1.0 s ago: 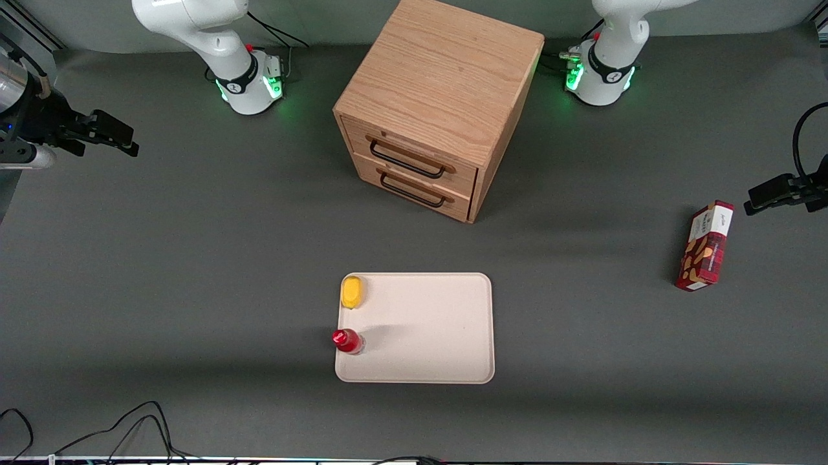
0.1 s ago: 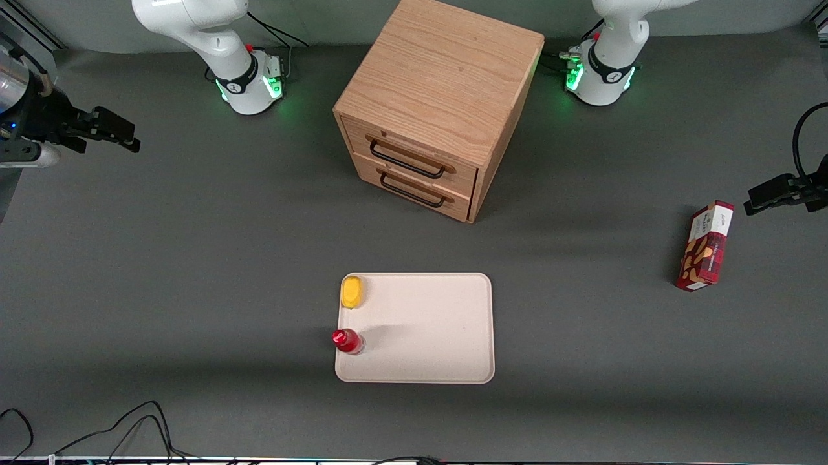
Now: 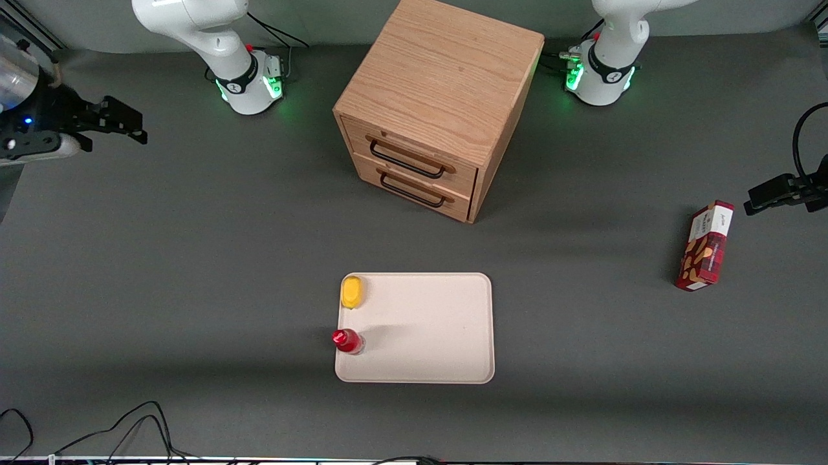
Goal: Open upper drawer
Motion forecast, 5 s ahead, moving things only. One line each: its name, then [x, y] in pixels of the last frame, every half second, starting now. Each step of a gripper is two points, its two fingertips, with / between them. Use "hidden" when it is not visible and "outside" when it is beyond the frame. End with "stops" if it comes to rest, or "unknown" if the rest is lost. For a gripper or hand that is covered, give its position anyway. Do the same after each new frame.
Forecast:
wooden upper drawer with black handle: [433, 110] [433, 110] [433, 110] [433, 110] [433, 110] [433, 110] [429, 118] [415, 142] [400, 168] [389, 186] [386, 193]
gripper: [94, 147]/[145, 140] [168, 162]/[206, 128] [302, 180]/[322, 140] [360, 195]/[377, 158] [383, 192]/[399, 156] [393, 194]/[409, 159] [390, 202]/[407, 169] [375, 237]/[393, 205] [363, 259]/[381, 228] [348, 279]/[368, 249] [339, 287]/[360, 257]

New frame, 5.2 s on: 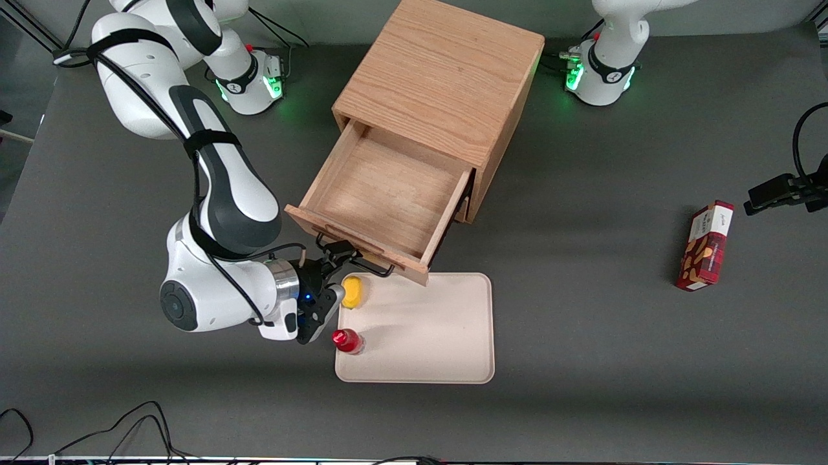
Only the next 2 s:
gripper: [340, 286]/[360, 255] [338, 273]/[357, 239] [243, 230]/[284, 195] [82, 138]/[141, 124] [90, 127]/[141, 125]

